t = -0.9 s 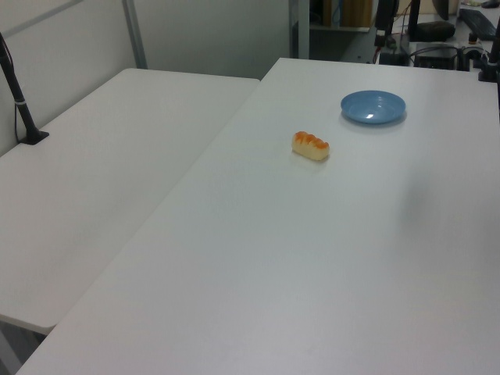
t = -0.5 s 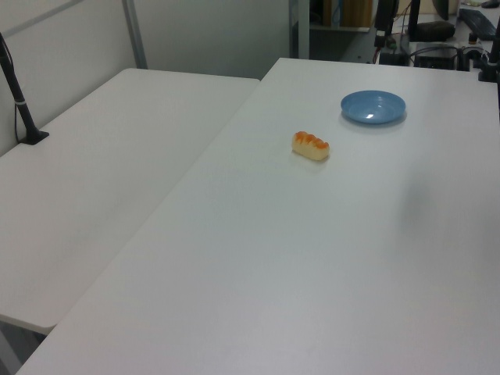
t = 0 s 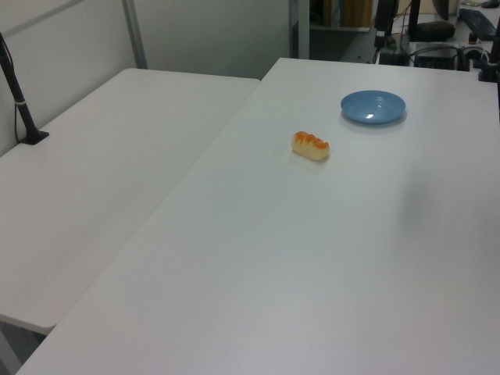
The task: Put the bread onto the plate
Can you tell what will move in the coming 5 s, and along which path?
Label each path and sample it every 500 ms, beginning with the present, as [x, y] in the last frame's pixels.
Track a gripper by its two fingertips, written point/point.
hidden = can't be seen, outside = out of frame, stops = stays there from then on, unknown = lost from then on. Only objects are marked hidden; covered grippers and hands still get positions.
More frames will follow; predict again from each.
golden bread roll: [311, 146] [311, 146] [311, 146] [311, 146] [311, 146] [311, 146] [311, 146] [310, 131] [332, 100] [366, 94] [373, 102]
gripper: [386, 36]/[379, 47] [386, 36]/[379, 47] [385, 38]/[378, 49] [369, 58]/[360, 70] [341, 92]/[321, 103] [326, 123]/[306, 135] [326, 137]/[308, 150] [319, 146]/[313, 152] [342, 100]/[337, 105] [375, 96]/[374, 102] [383, 103]/[382, 109]

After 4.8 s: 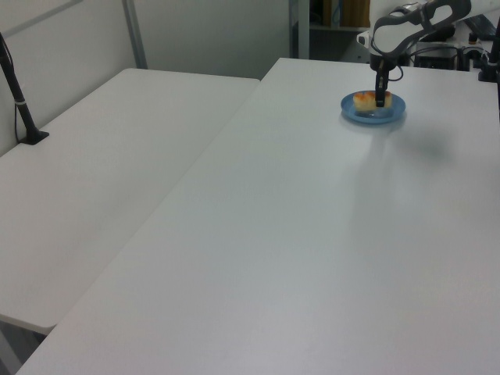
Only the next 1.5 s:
gripper: [382, 101]/[381, 107] [385, 98]/[383, 111] [388, 75]/[375, 90] [395, 35]/[376, 47]

